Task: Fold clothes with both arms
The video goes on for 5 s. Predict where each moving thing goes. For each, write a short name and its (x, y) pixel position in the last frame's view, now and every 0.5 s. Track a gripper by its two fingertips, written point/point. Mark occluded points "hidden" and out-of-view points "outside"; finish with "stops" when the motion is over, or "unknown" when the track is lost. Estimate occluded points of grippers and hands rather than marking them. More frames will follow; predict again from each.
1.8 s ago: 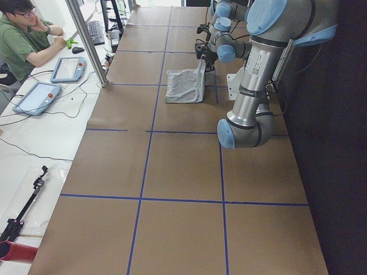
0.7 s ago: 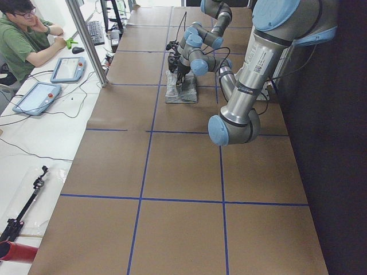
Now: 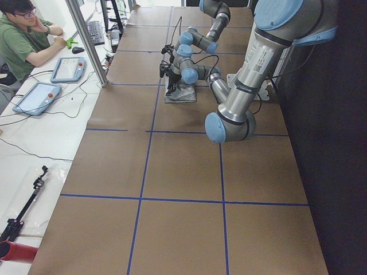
robot's left gripper: (169, 93)/(169, 90) (160, 95)/(163, 85) (155, 98)/(160, 87) stops
robot's right gripper: (167, 75)/(168, 74) (165, 77)/(170, 71) (173, 83)/(175, 75) (176, 86)/(177, 77) (168, 84)/(168, 74) (149, 76)/(151, 66) (150, 73)/(151, 64) (165, 77)/(166, 67) (171, 79)/(170, 70) (171, 76)/(170, 73) (168, 73)/(168, 73)

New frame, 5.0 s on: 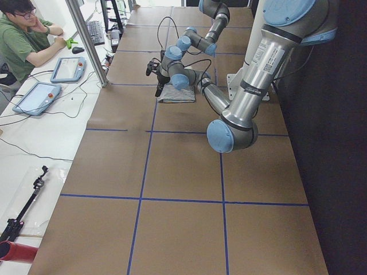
robot's left gripper: (157, 96)/(160, 85) (157, 96)/(161, 86) (157, 96)/(161, 85) (157, 97)/(161, 86) (158, 96)/(161, 85) (159, 96)/(162, 84) (160, 95)/(163, 84) (160, 95)/(163, 84) (164, 94)/(168, 82) (155, 109)/(164, 99) (142, 150)/(154, 137)
robot's right gripper: (168, 73)/(168, 73) (162, 70)/(162, 70) (159, 75)/(158, 67) (163, 76)/(162, 67) (168, 80)/(167, 73) (167, 80)/(167, 76) (165, 81)/(165, 77) (160, 75)/(160, 70) (156, 57)/(156, 48) (161, 21)/(158, 14) (175, 6)/outside

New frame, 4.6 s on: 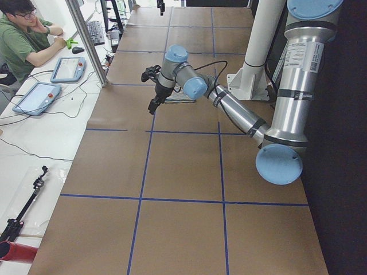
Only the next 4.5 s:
robot's left gripper: (151, 115)/(161, 105) (145, 160)/(156, 146) (157, 203)/(163, 182) (169, 215)/(173, 193) (165, 208)/(170, 187) (164, 205)/(168, 183) stops
robot's right gripper: (162, 16)/(159, 9) (178, 5)/outside (190, 5)/(189, 0) stops

